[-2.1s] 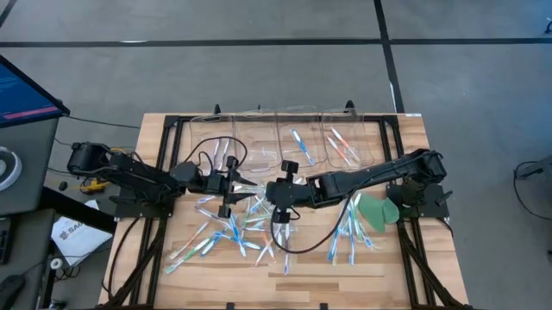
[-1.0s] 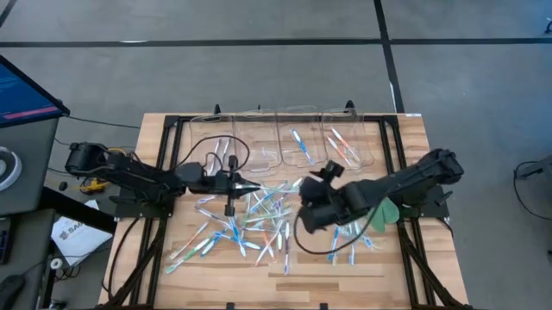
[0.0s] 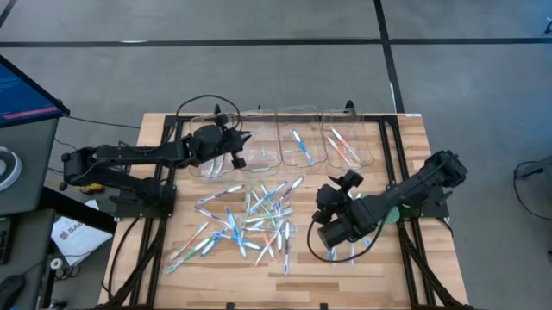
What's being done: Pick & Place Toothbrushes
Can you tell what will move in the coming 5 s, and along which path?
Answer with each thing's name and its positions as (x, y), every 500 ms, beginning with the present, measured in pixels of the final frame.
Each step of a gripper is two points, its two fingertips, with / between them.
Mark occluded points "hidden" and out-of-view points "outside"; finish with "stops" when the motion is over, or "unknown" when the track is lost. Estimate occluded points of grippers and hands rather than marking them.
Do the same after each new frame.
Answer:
green toothbrush: (248, 135) (251, 137) (256, 142) (260, 148) stops
robot's left gripper: (250, 133)/(251, 136) (252, 134)/(254, 138) (251, 132)/(253, 137) (248, 128)/(252, 135) (255, 137)/(258, 145) (254, 155)/(256, 162) (255, 163)/(257, 171) (256, 171)/(257, 179) (255, 174)/(255, 182) stops
robot's right gripper: (319, 189)/(328, 177) (319, 185)/(329, 174) (319, 186)/(328, 174) (319, 186)/(328, 174) (319, 186)/(328, 174) (316, 187)/(326, 175) (317, 189)/(326, 177) (323, 207)/(331, 194) (340, 218)/(348, 206) (337, 240)/(346, 229) (343, 252)/(354, 242)

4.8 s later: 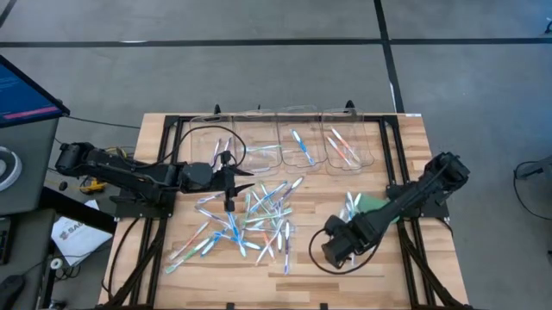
blue toothbrush: (351, 240) hidden hidden hidden (334, 238) (328, 214) (313, 173) (301, 147) (297, 145) (294, 148) (293, 150)
blue toothbrush: (336, 235) (336, 235) (336, 235) (329, 236) (315, 239) stops
green toothbrush: (354, 216) (354, 216) (354, 216) (351, 217) (344, 218) stops
green toothbrush: (349, 214) (349, 214) (349, 214) (344, 217) (336, 221) stops
robot's left gripper: (254, 175)/(254, 183) (254, 175)/(254, 183) (254, 175)/(254, 183) (254, 175)/(254, 183) (253, 174)/(254, 182) (254, 178)/(254, 185) (255, 192)/(254, 200) (253, 196)/(252, 204) (252, 202)/(250, 210) stops
robot's right gripper: (338, 250)/(346, 238) (347, 254)/(359, 247) (349, 253)/(361, 247) (350, 251)/(357, 247) (353, 251)/(354, 251) (355, 221)/(356, 220) (323, 163)/(323, 162) (308, 136)/(308, 136) (305, 143)/(308, 140) (307, 158)/(313, 149) (312, 210)/(314, 198)

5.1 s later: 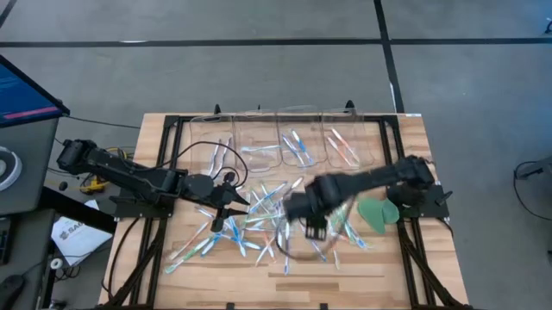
orange toothbrush: (352, 240) hidden hidden (352, 240) (352, 240) (352, 240) (351, 238) (350, 236) (343, 231) (335, 225) (329, 219)
blue toothbrush: (348, 226) hidden hidden (348, 226) (348, 226) (348, 226) (348, 223) (348, 221) (342, 218) (334, 214) (328, 211)
green toothbrush: (343, 219) (343, 219) (343, 219) (343, 219) (343, 219) (343, 217) (344, 214) (344, 210) (337, 206) (329, 202) (322, 199)
green toothbrush: (335, 221) (335, 221) (335, 221) (335, 221) (335, 221) (335, 220) (335, 218) (335, 215) (330, 210) (323, 205) (317, 201)
robot's right gripper: (315, 218)/(317, 206) (326, 241)/(329, 229) (342, 238)/(345, 228) (340, 241)/(342, 234) (338, 242)/(340, 235) (335, 244)/(337, 237) (335, 237)/(337, 230) (335, 234)/(335, 232) (337, 234)/(337, 233) (319, 229)/(319, 228) (311, 218)/(311, 217)

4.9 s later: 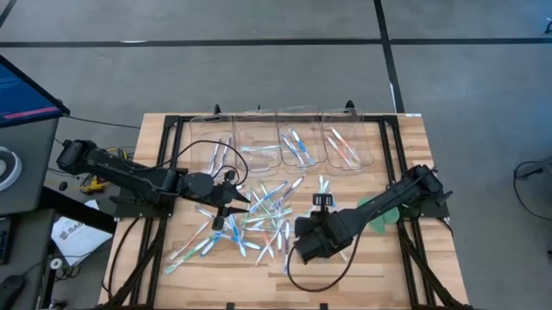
orange toothbrush: (329, 220) (330, 213) (331, 205) (336, 179) (341, 152) stops
robot's right gripper: (312, 220)/(312, 219) (304, 217)/(304, 216) (313, 189)/(314, 188) (340, 123)/(341, 122) (343, 128)/(344, 127) (341, 141)/(343, 140) (339, 144)/(349, 136) (327, 174)/(334, 162) (319, 199)/(329, 191) (318, 208)/(329, 200) (319, 207)/(329, 199)

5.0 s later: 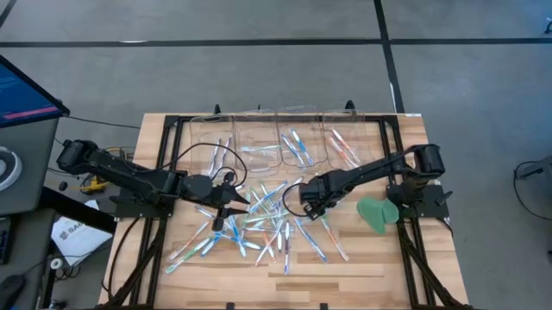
blue toothbrush: (323, 211) (320, 208) (315, 208) (309, 213) (302, 218) (297, 224) (295, 230) (296, 234) stops
green toothbrush: (319, 198) (315, 196) (311, 194) (304, 190) (296, 188) (279, 197) (266, 202) (260, 195) (257, 189) stops
robot's left gripper: (249, 204)/(248, 212) (249, 204)/(248, 212) (249, 204)/(248, 212) (248, 205)/(247, 212) (249, 205)/(248, 212) (254, 191)/(253, 199) (253, 190)/(252, 199) (254, 186)/(253, 197) (254, 179)/(253, 194) (258, 186)/(257, 197) (257, 187)/(256, 196)
robot's right gripper: (319, 207)/(329, 199) (322, 203)/(323, 202) (322, 203)/(323, 203) (315, 196)/(316, 195) (308, 195)/(308, 195) (293, 206)/(293, 205) (279, 202)/(279, 202) (272, 193)/(272, 193) stops

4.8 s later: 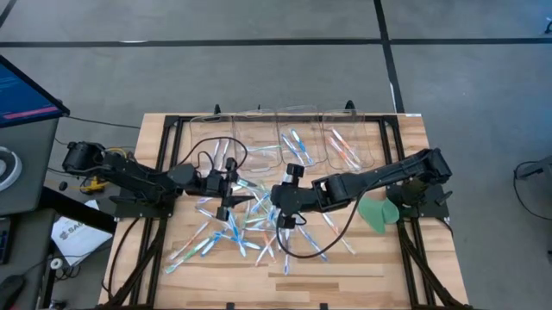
green toothbrush: (256, 189) (257, 191) (258, 192) (260, 175) (259, 147) (254, 140) (250, 146) stops
robot's left gripper: (257, 187)/(256, 197) (257, 191)/(257, 192) (257, 193)/(257, 193) (264, 176)/(264, 176) (260, 138)/(260, 139) (261, 141)/(261, 142) (261, 139)/(262, 148) (268, 142)/(268, 151) (254, 164)/(254, 172) (237, 188)/(237, 195) (224, 196)/(224, 203)
robot's right gripper: (272, 193)/(272, 192) (271, 196)/(272, 191) (283, 200)/(287, 187) (314, 196)/(322, 184) (315, 194)/(322, 183) (317, 192)/(324, 181) (318, 192)/(325, 181) (318, 192)/(325, 181) (318, 194)/(325, 183) (315, 195)/(322, 184) (314, 196)/(320, 185)

